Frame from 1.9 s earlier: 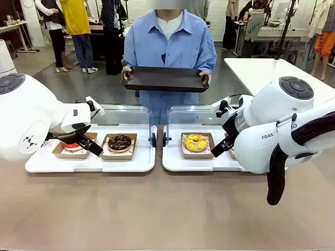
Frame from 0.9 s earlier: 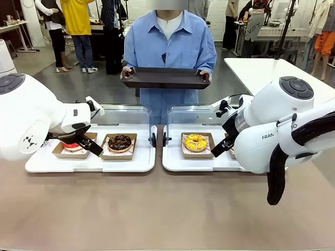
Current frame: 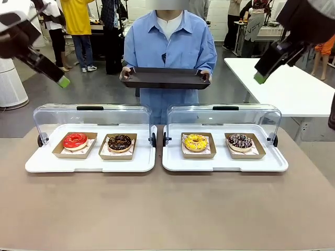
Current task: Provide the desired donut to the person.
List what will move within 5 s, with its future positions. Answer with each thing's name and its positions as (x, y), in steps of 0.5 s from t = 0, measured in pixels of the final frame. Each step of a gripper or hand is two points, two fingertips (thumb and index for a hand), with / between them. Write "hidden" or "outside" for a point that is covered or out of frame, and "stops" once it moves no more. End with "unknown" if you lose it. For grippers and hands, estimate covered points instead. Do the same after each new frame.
hand on the right: (201, 72)/(205, 81) (202, 73)/(206, 81) (203, 73)/(207, 81) (200, 74)/(205, 82) (199, 73)/(204, 81) (199, 72)/(203, 81) (199, 72)/(203, 81) (199, 72)/(202, 81) (209, 74)/(213, 84) (225, 77)/(231, 89) (242, 79)/(249, 94)
robot's left gripper: (66, 84)/(45, 70) (66, 85)/(45, 71) (67, 85)/(48, 72) (47, 56)/(53, 56) (11, 49)/(30, 51) (6, 58)/(22, 54) outside/(14, 63) outside/(10, 72) outside/(10, 75) stops
robot's right gripper: (288, 64)/(259, 80) (287, 64)/(258, 80) (287, 65)/(261, 79) (299, 60)/(296, 66) (325, 66)/(334, 72) outside outside outside stops

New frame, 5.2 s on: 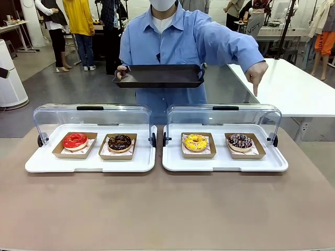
hand on the right: (249, 81)/(256, 96) (247, 81)/(254, 96) (244, 82)/(253, 96) (245, 80)/(252, 96) (245, 79)/(250, 95) (242, 79)/(248, 96) (241, 80)/(245, 97) stops
robot's right gripper: outside outside outside (323, 101)/(331, 112) (282, 115)/(286, 128) (264, 127)/(270, 142) (265, 126)/(272, 142) (267, 129)/(274, 145) (267, 141)/(277, 157) (261, 145)/(268, 162) (259, 146)/(265, 164)

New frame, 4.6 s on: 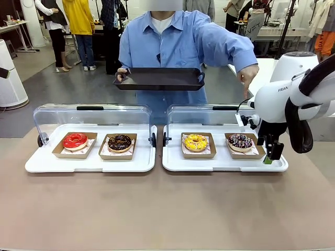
robot's right gripper: (260, 146)/(267, 163) (259, 146)/(266, 164) (258, 146)/(264, 163) (258, 143)/(263, 161) (258, 144)/(265, 161) (257, 144)/(263, 160) (253, 145)/(260, 161) (254, 147)/(262, 162) (255, 148)/(262, 163) (255, 150)/(263, 165) (257, 158)/(259, 162)

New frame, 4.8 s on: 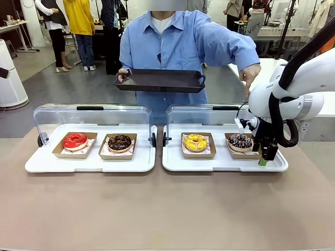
chocolate sprinkle donut in a cardboard box: (244, 145) (244, 145) (245, 147) (245, 147) (247, 148) (259, 131) (274, 99) stops
hand on the left: (128, 72)/(122, 82) (128, 72)/(122, 82) (128, 72)/(121, 82) (127, 72)/(121, 82) (127, 72)/(120, 82) (128, 74)/(122, 84) (128, 73)/(122, 83) (126, 73)/(120, 83) (123, 76)/(116, 87) (121, 82)/(115, 95) (122, 83)/(115, 97)
hand on the right: (241, 80)/(247, 97) (241, 80)/(247, 97) (241, 81)/(247, 97) (243, 79)/(247, 96) (229, 65)/(234, 70) (206, 75)/(207, 87) (200, 76)/(204, 86) (201, 75)/(205, 85) (203, 77)/(208, 88) (205, 82)/(211, 96) (206, 83)/(212, 97)
robot's right gripper: (257, 158)/(259, 162) (257, 161)/(257, 161) (258, 160)/(258, 161) (258, 160)/(258, 160) (261, 155)/(262, 155) (278, 138)/(279, 138) (293, 107)/(293, 108) (288, 107)/(288, 107) stops

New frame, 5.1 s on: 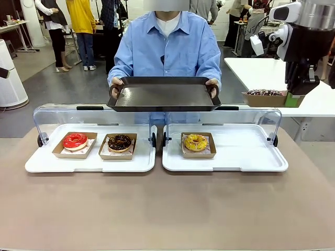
chocolate sprinkle donut in a cardboard box: (272, 98) (245, 88) (206, 73) (188, 72) (190, 81) (192, 86) (191, 87) stops
hand on the right: (206, 83)/(213, 97) (206, 83)/(212, 96) (205, 82)/(212, 95) (205, 81)/(211, 94) (205, 80)/(211, 93) (205, 80)/(211, 92) (205, 80)/(211, 92) (205, 80)/(211, 92) (204, 79)/(211, 90) stops
robot's right gripper: (290, 105)/(290, 106) (260, 88)/(260, 88) (221, 77)/(221, 77) (197, 76)/(197, 76) (204, 86)/(204, 87) (203, 91)/(203, 91) (203, 89)/(205, 94) (202, 86)/(205, 93) (201, 80)/(207, 91) (202, 78)/(208, 89) (234, 81)/(247, 94)

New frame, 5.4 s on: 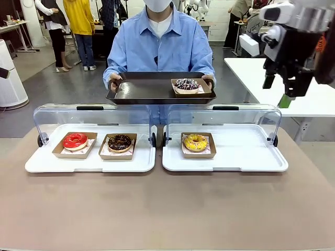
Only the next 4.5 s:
chocolate sprinkle donut in a cardboard box: (191, 87) (193, 84) (192, 79) (190, 84) stops
hand on the left: (120, 78)/(114, 91) (125, 75)/(119, 87) (129, 72)/(125, 83) (131, 76)/(127, 86) (132, 76)/(127, 85) (132, 75)/(128, 85) (131, 74)/(127, 84) (132, 75)/(127, 84) (132, 75)/(128, 85) (120, 68)/(120, 80)
hand on the right: (202, 77)/(210, 88) (204, 73)/(212, 85) (203, 70)/(209, 81) (201, 76)/(207, 85) stops
robot's right gripper: (268, 89)/(283, 108) (266, 89)/(281, 108) (265, 89)/(280, 108) (265, 89)/(280, 108) (275, 87)/(291, 104) (325, 84)/outside (328, 92)/outside (326, 89)/outside stops

